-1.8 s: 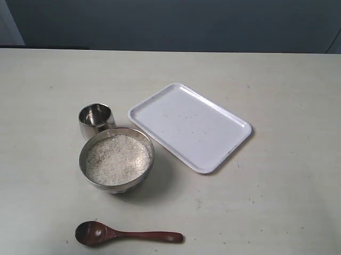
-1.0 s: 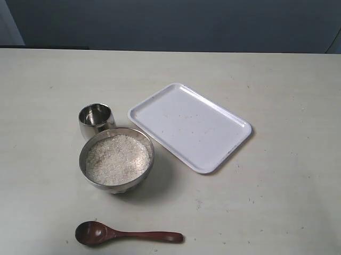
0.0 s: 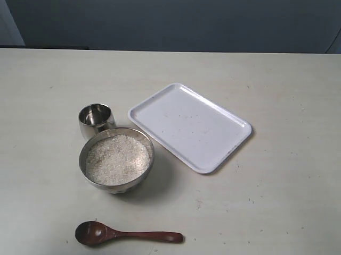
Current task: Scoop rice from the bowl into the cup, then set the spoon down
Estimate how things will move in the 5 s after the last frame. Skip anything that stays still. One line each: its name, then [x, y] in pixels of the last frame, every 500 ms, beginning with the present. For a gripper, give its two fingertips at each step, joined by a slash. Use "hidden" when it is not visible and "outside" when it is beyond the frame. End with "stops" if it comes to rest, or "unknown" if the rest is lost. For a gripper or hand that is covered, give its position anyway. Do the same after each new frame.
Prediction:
dark red wooden spoon: [129, 234] [129, 234] [129, 234] [129, 234] [129, 234] [129, 234] [129, 234] [129, 234] [131, 227] [134, 242] [140, 216]
robot's right gripper: outside outside outside [224, 143]/[224, 143] [192, 226]/[192, 220] outside/[174, 217] outside/[167, 223] outside/[167, 232] [163, 252]/[165, 240] outside/[166, 252] [193, 231]/[191, 216]

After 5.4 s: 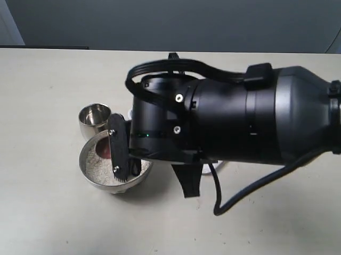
dark red wooden spoon: [150, 148] hidden hidden hidden hidden hidden hidden [153, 150] [155, 150] [147, 136] [135, 116]
robot's right gripper: [191, 145]/[189, 133] [183, 128]/[179, 118] [179, 120]/[174, 110] [183, 117]/[178, 108] [181, 126]/[176, 116] [179, 145]/[175, 135] [171, 145]/[168, 135] [188, 152]/[186, 141] [192, 153]/[190, 143] [184, 140]/[184, 130] [170, 125]/[170, 115]

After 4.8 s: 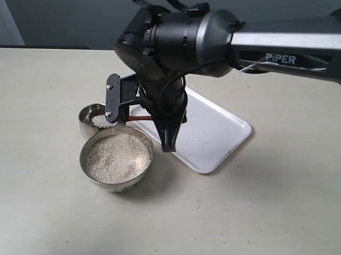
dark red wooden spoon: [139, 119] [130, 113] [122, 103] [123, 103] [119, 100] [121, 103] [120, 105] [121, 103] stops
robot's right gripper: [173, 125]/[173, 116] [163, 122]/[163, 113] [154, 116]/[155, 107] [158, 111]/[158, 103] [152, 106]/[152, 97] [154, 111]/[154, 102] [154, 113]/[154, 104] [156, 109]/[157, 100] [155, 107]/[155, 98] stops

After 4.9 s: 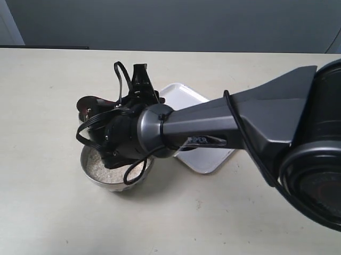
dark red wooden spoon: [120, 103] [117, 96] [136, 69] [171, 70] [199, 97] [196, 130] [191, 124] [191, 125] [192, 127] [190, 132] [190, 132]
robot's right gripper: [155, 105]/[155, 96] [153, 98]/[152, 89] [151, 88]/[152, 78] [213, 90]/[219, 82] [216, 131]/[222, 126] [214, 155]/[220, 150] [208, 150]/[214, 145] [209, 153]/[214, 148] [208, 152]/[213, 147] [203, 155]/[216, 142] [206, 146]/[222, 133]

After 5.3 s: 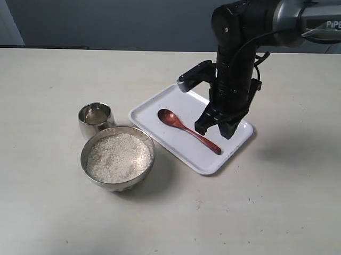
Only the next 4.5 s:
robot's right gripper: [226, 137]/[227, 137] [241, 84]/[241, 84] [300, 34]/[300, 33] outside outside outside outside stops

